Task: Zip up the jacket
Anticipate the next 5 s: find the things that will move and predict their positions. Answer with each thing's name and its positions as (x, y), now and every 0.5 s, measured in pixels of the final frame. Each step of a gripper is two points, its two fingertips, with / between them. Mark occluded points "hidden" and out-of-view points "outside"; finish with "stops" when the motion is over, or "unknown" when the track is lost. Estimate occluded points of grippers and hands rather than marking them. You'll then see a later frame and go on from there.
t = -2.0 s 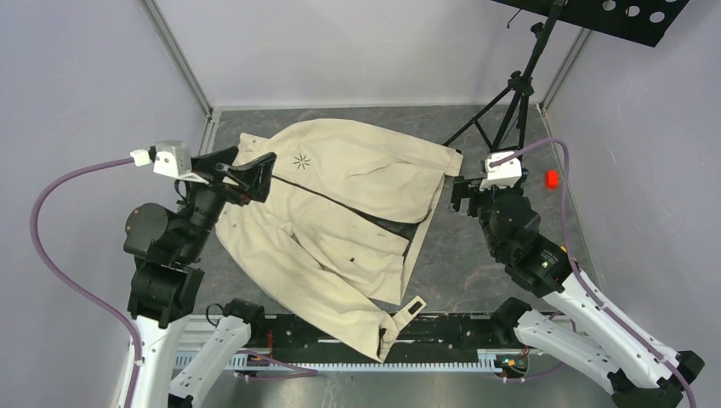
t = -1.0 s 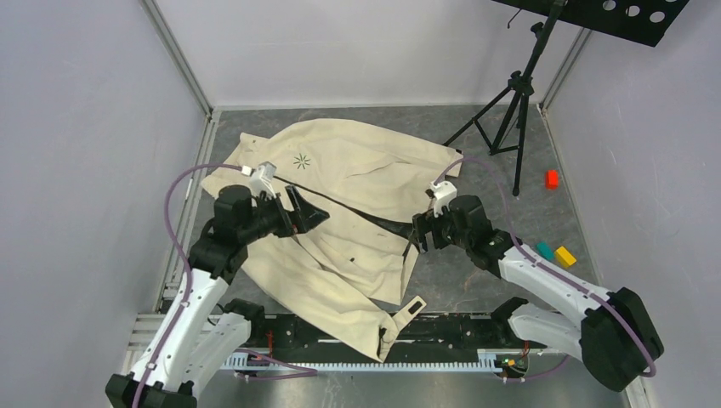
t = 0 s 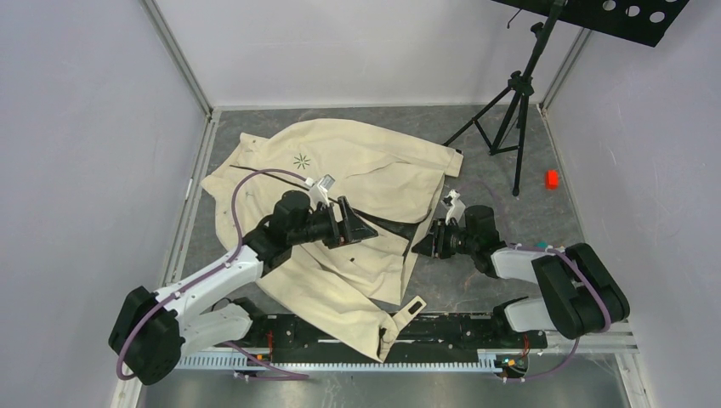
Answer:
robot's left gripper: (361, 239)/(376, 233) (364, 243)/(380, 237) (364, 243)/(380, 237) (365, 243)/(380, 238) (375, 244)/(380, 237) (395, 245)/(397, 235) (394, 241)/(395, 229) (394, 241)/(395, 235) (395, 238)/(395, 238) (397, 246)/(397, 246) (396, 248)/(396, 248)
robot's right gripper: (413, 248)/(418, 248) (411, 244)/(415, 244) (405, 239)/(409, 239) (401, 237)/(404, 237) (401, 234)/(401, 234) (401, 237)/(401, 237) (400, 240)/(400, 240) (399, 241)/(399, 241) (401, 238)/(403, 239) (419, 216)/(426, 216) (422, 219)/(432, 217)

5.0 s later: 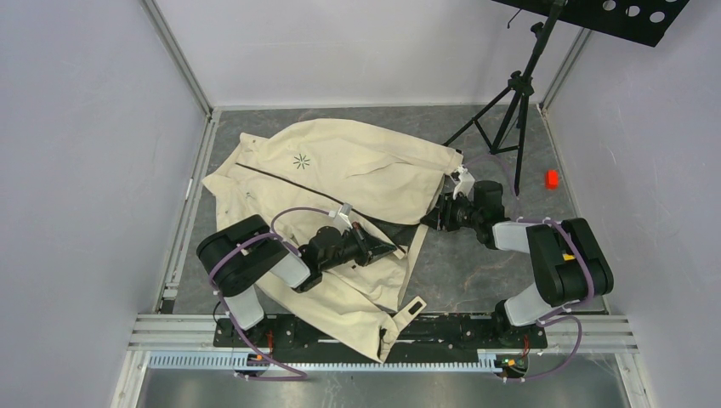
robot's left gripper: (396, 248)/(396, 248) (396, 249)/(396, 249) (397, 250)/(397, 250) (397, 251)/(397, 251) (396, 247)/(396, 247) (387, 240)/(387, 240) (389, 233)/(389, 233) stops
robot's right gripper: (422, 219)/(432, 218) (421, 214)/(429, 211) (417, 219)/(424, 216) (418, 221)/(418, 221) (409, 223)/(409, 223) (408, 227)/(408, 227) stops

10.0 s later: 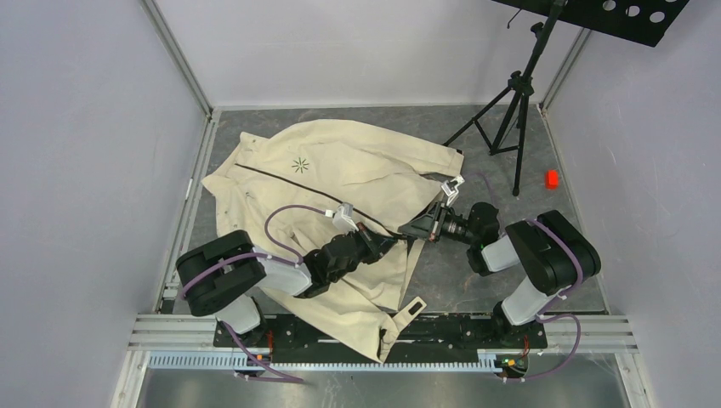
robot's right gripper: (399, 228)/(399, 228) (401, 227)/(401, 227) (402, 228)/(402, 228) (405, 232)/(405, 232) (405, 236)/(414, 235) (413, 229)/(432, 226) (418, 236)/(437, 230) (415, 245)/(429, 240) (418, 249)/(421, 248) (407, 243)/(407, 243) (393, 238)/(393, 238)

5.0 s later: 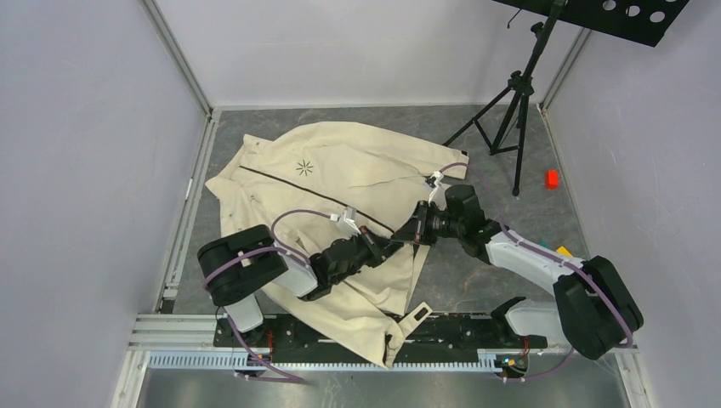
robot's left gripper: (403, 244)/(403, 244) (401, 240)/(402, 239) (398, 247)/(400, 244) (375, 233)/(384, 224) (376, 242)/(385, 230) (388, 236)/(393, 226) (393, 229)/(395, 223) stops
robot's right gripper: (393, 237)/(393, 237) (393, 229)/(393, 229) (393, 227)/(393, 227) (395, 228)/(395, 228) (397, 232)/(397, 232) (397, 232)/(397, 232) (396, 232)/(396, 232) (395, 232)/(396, 231) (412, 229)/(420, 223) (403, 233)/(408, 225) (394, 233)/(397, 228)

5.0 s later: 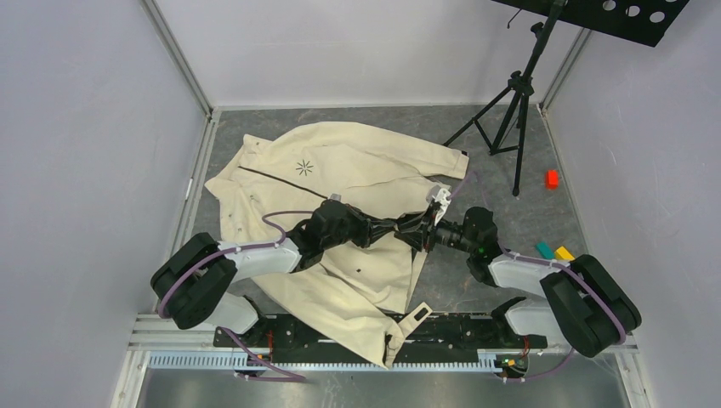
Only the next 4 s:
robot's left gripper: (393, 225)/(393, 225) (393, 224)/(393, 224) (393, 223)/(393, 223) (388, 226)/(388, 226) (349, 217)/(349, 217) (286, 193)/(286, 193) (247, 186)/(247, 186) (224, 179)/(225, 179) (208, 169)/(229, 146)
robot's right gripper: (395, 234)/(397, 228) (394, 231)/(399, 221) (393, 225)/(393, 225) (405, 226)/(405, 226) (419, 221)/(419, 221) (429, 225)/(429, 225) (428, 228)/(428, 228) (429, 226)/(429, 226) (421, 221)/(449, 213)

